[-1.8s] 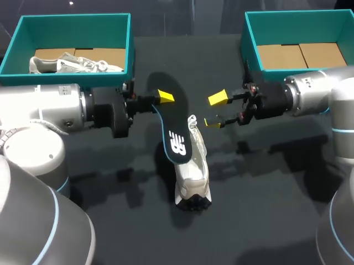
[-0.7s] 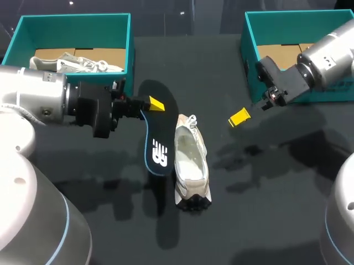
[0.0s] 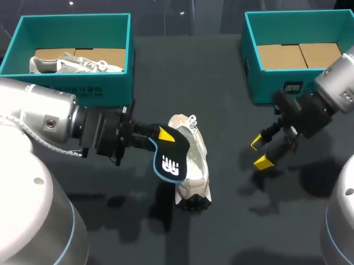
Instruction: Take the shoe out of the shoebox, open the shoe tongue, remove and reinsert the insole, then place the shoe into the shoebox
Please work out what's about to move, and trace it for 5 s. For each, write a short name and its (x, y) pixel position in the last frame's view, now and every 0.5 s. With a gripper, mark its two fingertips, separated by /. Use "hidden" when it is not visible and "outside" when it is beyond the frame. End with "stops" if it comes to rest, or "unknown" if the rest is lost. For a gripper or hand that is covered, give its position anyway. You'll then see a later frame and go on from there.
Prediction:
black insole with blue edge: (170, 153) (170, 158) (174, 163) (178, 166) (181, 168) (182, 168) (182, 169) (185, 166) (187, 163) (186, 160) (187, 159)
robot's left gripper: (173, 141)/(173, 143) (173, 151)/(172, 153) (180, 163)/(180, 165) (185, 170)/(185, 172) (187, 169)/(187, 171) (185, 171)/(185, 173) (188, 171)/(188, 174) (194, 170)/(194, 172) (197, 166)/(197, 168) (196, 163)/(196, 165) (196, 163)/(196, 164)
robot's right gripper: (256, 164)/(253, 148) (250, 175)/(248, 152) (238, 188)/(237, 161) (234, 186)/(233, 158) (222, 185)/(220, 158) (214, 186)/(212, 159) stops

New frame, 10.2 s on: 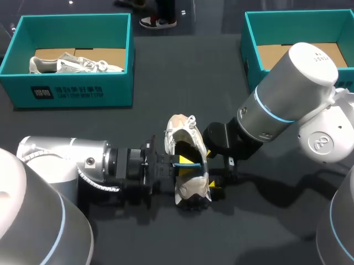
robot's left gripper: (194, 166)/(194, 168) (196, 161)/(196, 163) (198, 159)/(197, 173) (196, 167)/(196, 168) (201, 163)/(200, 170) (194, 165)/(192, 174) (197, 169)/(197, 171) (195, 163)/(192, 173) (182, 159)/(178, 170) (168, 156)/(164, 162) (149, 153)/(149, 153)
robot's right gripper: (212, 187)/(209, 160) (212, 187)/(209, 160) (212, 187)/(209, 160) (212, 187)/(209, 160) (212, 187)/(209, 160) (212, 187)/(209, 160) (212, 187)/(209, 160) (212, 187)/(209, 160) (219, 183)/(217, 156) (250, 178)/(246, 153) (253, 176)/(250, 150)

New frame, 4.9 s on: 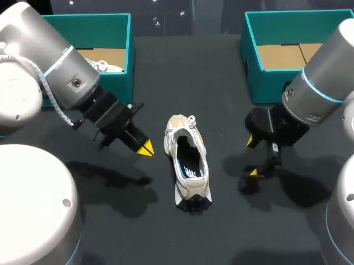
robot's left gripper: (151, 155)/(151, 155) (146, 155)/(146, 155) (160, 148)/(160, 148) (172, 151)/(172, 151) (178, 162)/(178, 162) (183, 171)/(183, 171) (187, 173)/(187, 173) (180, 181)/(180, 181) (188, 178)/(188, 178) (177, 174)/(176, 174) (184, 180)/(184, 180)
robot's right gripper: (253, 176)/(250, 150) (256, 176)/(253, 150) (275, 173)/(272, 148) stops

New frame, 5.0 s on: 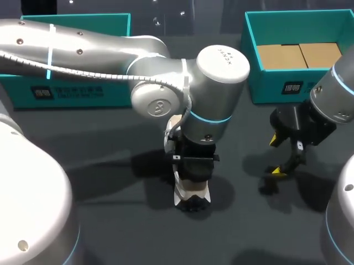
robot's left gripper: (184, 180)/(184, 180) (193, 164)/(193, 164) (190, 161)/(190, 161) (197, 158)/(181, 162) (200, 155)/(183, 158) (203, 153)/(181, 156) (205, 148)/(177, 153) (202, 138)/(175, 143) (194, 125)/(180, 128) (192, 127)/(180, 129) (191, 147)/(183, 149)

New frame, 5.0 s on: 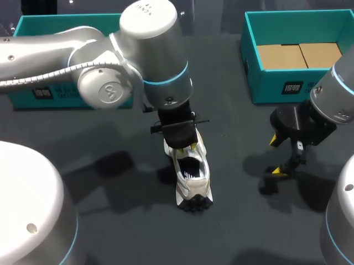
robot's left gripper: (191, 147)/(183, 149) (192, 148)/(185, 150) (196, 163)/(188, 165) (189, 158)/(168, 167) (194, 153)/(164, 171) (185, 151)/(166, 175) (190, 162)/(188, 188) (194, 171)/(196, 199) (195, 180)/(197, 209) (195, 188)/(198, 209) (195, 192)/(197, 208)

